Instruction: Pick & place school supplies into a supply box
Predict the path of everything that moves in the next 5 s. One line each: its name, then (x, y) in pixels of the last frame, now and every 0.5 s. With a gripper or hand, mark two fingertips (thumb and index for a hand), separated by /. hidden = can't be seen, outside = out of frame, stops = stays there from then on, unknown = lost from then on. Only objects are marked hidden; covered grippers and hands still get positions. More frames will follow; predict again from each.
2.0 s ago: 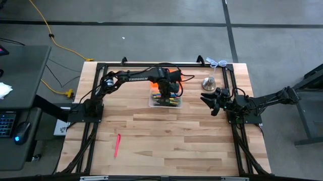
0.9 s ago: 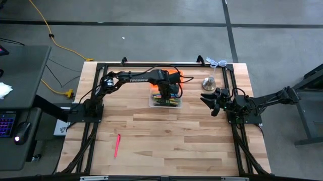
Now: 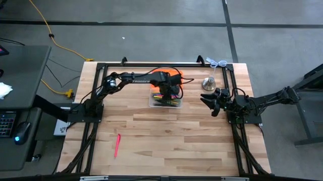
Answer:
robot's left gripper: (169, 96)/(169, 100) (168, 92)/(168, 98) (168, 83)/(169, 89) (158, 87)/(161, 92) (158, 97)/(162, 102) (156, 112)/(161, 117) (149, 126)/(154, 130) (133, 132)/(139, 135) (122, 137)/(128, 140) (114, 142)/(121, 144) (114, 143)/(120, 145)

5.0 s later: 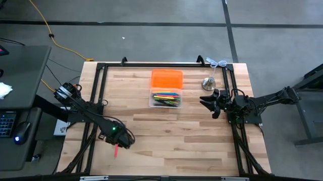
pink pen: (118, 146) (118, 146) (118, 146) (118, 146) (117, 146) (118, 147) (122, 149) (130, 148) (141, 142) (155, 131) (168, 116)
robot's left gripper: (114, 143)/(120, 145) (115, 144)/(121, 146) (115, 144)/(121, 146) (115, 144)/(120, 146) (117, 144)/(119, 145) (118, 145)/(119, 145) (121, 148)/(121, 148) (131, 148)/(132, 149) (140, 143)/(141, 143) (156, 131)/(156, 131) (170, 114)/(171, 114)

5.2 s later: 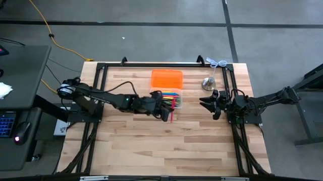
pink pen: (173, 110) (174, 107) (174, 105) (175, 102) (172, 96) (164, 84) (163, 85) (166, 92) (166, 97) stops
robot's left gripper: (173, 110)/(174, 110) (175, 104)/(175, 104) (175, 104)/(175, 104) (175, 102)/(176, 103) (174, 95)/(174, 95) (165, 79)/(165, 80) (163, 82)/(164, 83) (167, 91)/(168, 92) (166, 96)/(167, 97) (164, 95)/(164, 96) (163, 97)/(163, 98)

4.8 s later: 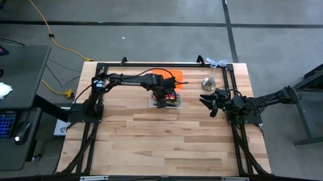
robot's left gripper: (163, 96)/(163, 97) (162, 99)/(162, 100) (162, 98)/(163, 101) (161, 95)/(161, 100) (160, 83)/(161, 89) (150, 78)/(152, 83) (145, 78)/(147, 84) (134, 86)/(136, 91) (127, 91)/(127, 95) (130, 94)/(130, 99) (131, 102)/(130, 107)
robot's right gripper: (199, 99)/(200, 96) (199, 99)/(200, 96) (199, 99)/(200, 96) (199, 99)/(200, 96) (199, 100)/(199, 97) (198, 103)/(199, 100) (198, 107)/(198, 103) (198, 107)/(198, 103) (199, 105)/(199, 102) stops

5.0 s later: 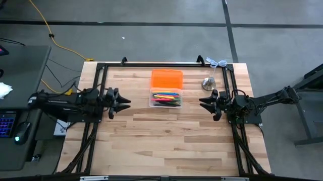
human hand: outside outside outside outside outside outside outside outside outside (6, 136)/(16, 127) (12, 132)/(20, 124)
robot's left gripper: (131, 102)/(130, 107) (129, 104)/(128, 109) (123, 103)/(123, 109) (126, 109)/(125, 114) stops
robot's right gripper: (199, 104)/(199, 100) (199, 105)/(199, 101) (199, 105)/(199, 102) (200, 109)/(199, 105) (204, 107)/(202, 103) stops

